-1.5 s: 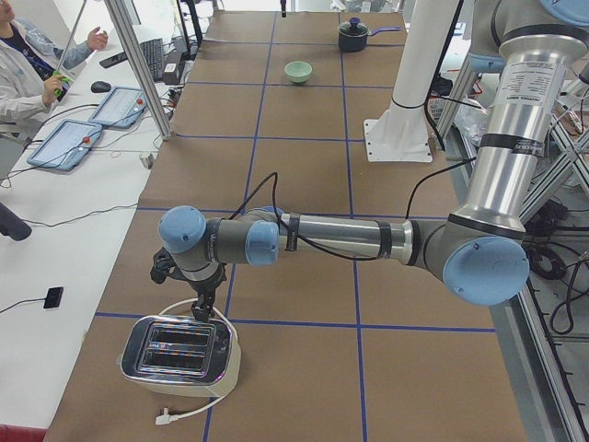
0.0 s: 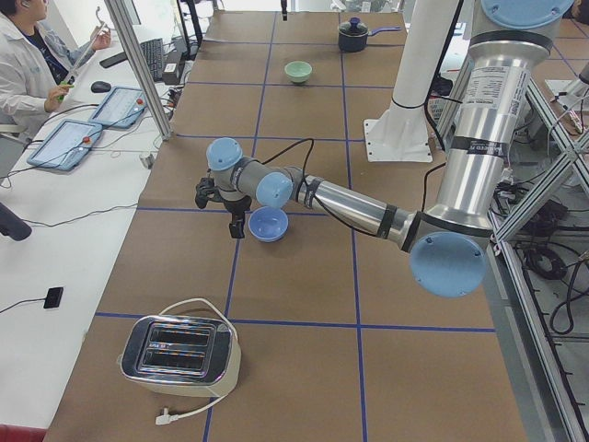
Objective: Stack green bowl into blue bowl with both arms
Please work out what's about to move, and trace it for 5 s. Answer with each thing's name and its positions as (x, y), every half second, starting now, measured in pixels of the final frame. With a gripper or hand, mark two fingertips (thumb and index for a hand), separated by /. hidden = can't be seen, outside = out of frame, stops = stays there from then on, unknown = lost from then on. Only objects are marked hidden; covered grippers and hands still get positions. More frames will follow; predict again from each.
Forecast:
blue bowl: (268, 224) (268, 224) (268, 224) (268, 224) (268, 224) (268, 224) (267, 223) (266, 211) (263, 187) (260, 163) (275, 141)
hand on the left: (66, 86)/(71, 89) (67, 89)/(73, 92) (68, 92)/(75, 95) (68, 93)/(76, 96) (66, 91)/(74, 93) (65, 88)/(73, 90) (70, 84)/(80, 86) (74, 82)/(84, 85) (76, 84)/(86, 87) (77, 86)/(87, 89) (78, 87)/(88, 92)
hand on the right: (99, 28)/(108, 31) (92, 25)/(98, 25) (85, 22)/(87, 18) (80, 20)/(82, 13) (82, 21)/(89, 15) (85, 22)/(95, 17) (88, 26)/(97, 26) (91, 30)/(100, 33) (94, 33)/(103, 36) stops
robot's left gripper: (241, 237)/(246, 212) (250, 235)/(254, 211) (261, 244)/(264, 220) (267, 248)/(270, 225) (269, 245)/(270, 230) (270, 241)/(270, 230) (270, 238)/(270, 234) (267, 231)/(267, 230) (266, 210)/(266, 209) (265, 174)/(265, 173) (280, 147)/(280, 146)
robot's right gripper: (284, 18)/(284, 10) (285, 23)/(284, 14) (285, 27)/(283, 19) (285, 29)/(282, 20) (285, 29)/(283, 21) (285, 30)/(283, 22) (285, 31)/(282, 23) (285, 32)/(282, 24) (284, 33)/(281, 24) (280, 33)/(277, 25) (275, 34)/(271, 26)

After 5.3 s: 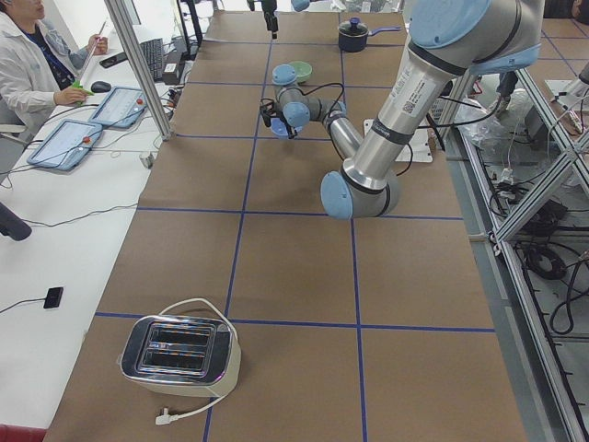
robot's left gripper: (290, 138)/(290, 137) (293, 136)/(292, 135) (292, 140)/(292, 139) (291, 140)/(289, 134) (278, 141)/(274, 123) (269, 142)/(265, 124) (267, 143)/(263, 125) (266, 145)/(263, 127) (266, 147)/(263, 129) stops
robot's right gripper: (274, 37)/(269, 29) (279, 45)/(273, 37) (279, 46)/(274, 38) (280, 47)/(275, 40) (288, 52)/(283, 47) (293, 57)/(288, 52) (298, 62)/(292, 57) (299, 67)/(294, 63) (296, 68)/(295, 67) (295, 67)/(294, 67) (287, 64)/(286, 64)

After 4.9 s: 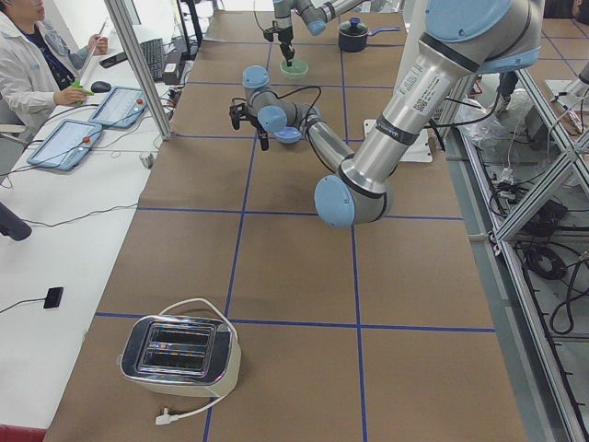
green bowl: (294, 70) (289, 81) (284, 93) (280, 104) (284, 117) (285, 120) (285, 122) stops
hand on the left: (78, 88)/(88, 94) (86, 78)/(97, 84) (95, 68)/(105, 73) (103, 58)/(113, 63) (111, 56)/(122, 61) (112, 57)/(123, 62) (111, 58)/(122, 63) (114, 59)/(126, 63) stops
robot's left gripper: (264, 150)/(261, 132) (257, 160)/(256, 141) (247, 178)/(249, 157) (244, 195)/(247, 174) (244, 198)/(248, 177) stops
robot's right gripper: (288, 65)/(288, 64) (278, 67)/(277, 66) (277, 82)/(276, 82) (279, 98)/(278, 98) (282, 111)/(282, 110) (284, 114)/(284, 114) (284, 116)/(283, 115) (284, 116)/(283, 115) (284, 119)/(282, 111) (280, 116)/(277, 107) (271, 111)/(268, 102)

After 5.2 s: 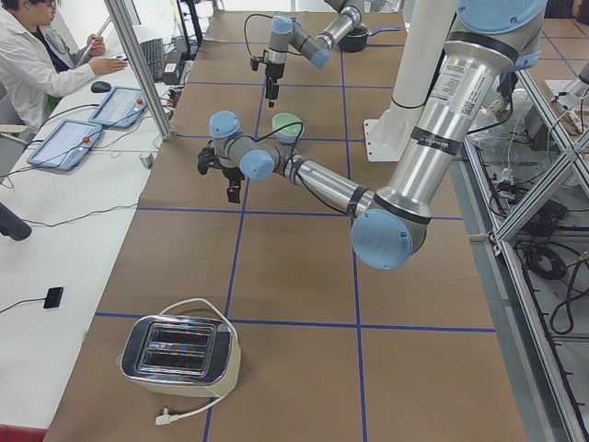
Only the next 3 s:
robot's left gripper: (237, 202)/(242, 181) (224, 220)/(233, 199) (215, 251)/(228, 227) (220, 277)/(233, 251) (227, 288)/(239, 260) (229, 291)/(240, 263) (233, 295)/(244, 267)
robot's right gripper: (270, 106)/(267, 98) (269, 80)/(268, 72) (273, 59)/(273, 49) (283, 39)/(281, 27) (292, 27)/(292, 17) (292, 13)/(291, 4) (293, 10)/(294, 2)

